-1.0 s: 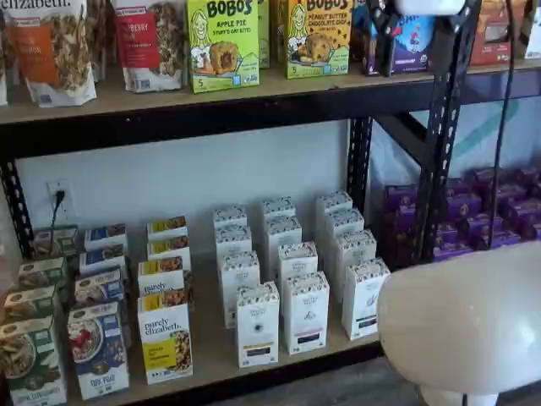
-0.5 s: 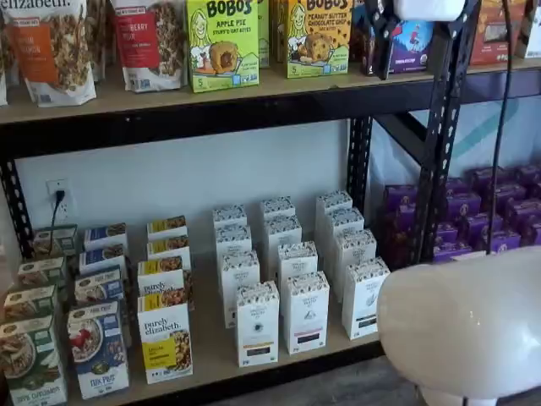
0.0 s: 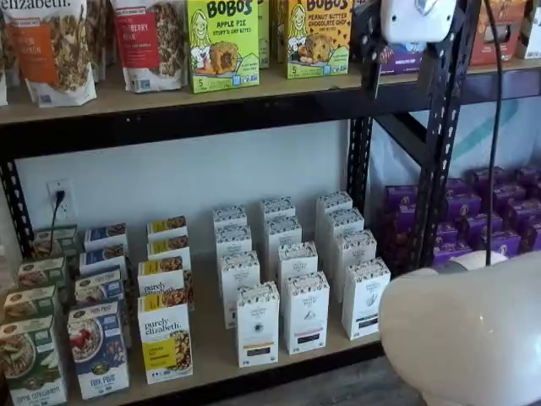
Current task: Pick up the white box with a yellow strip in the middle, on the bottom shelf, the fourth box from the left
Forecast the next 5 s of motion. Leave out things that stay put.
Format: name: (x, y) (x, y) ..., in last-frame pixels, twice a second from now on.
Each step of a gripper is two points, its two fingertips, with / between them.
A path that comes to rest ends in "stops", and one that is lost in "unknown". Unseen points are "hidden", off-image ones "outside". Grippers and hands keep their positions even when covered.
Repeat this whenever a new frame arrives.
gripper: (370, 90)/(422, 87) (360, 125)/(410, 119) (346, 158)/(393, 150) (333, 187)/(378, 178) (316, 210)/(358, 201) (303, 222)/(343, 212) (296, 230)/(334, 221) (297, 247)/(333, 237) (291, 265)/(326, 256) (283, 275)/(317, 266) (275, 280)/(308, 271)

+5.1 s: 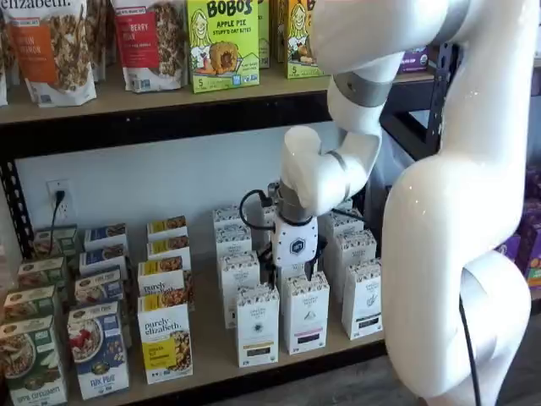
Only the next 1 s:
gripper: (274, 281)/(306, 273) (267, 288)/(299, 279) (260, 285)/(291, 277)

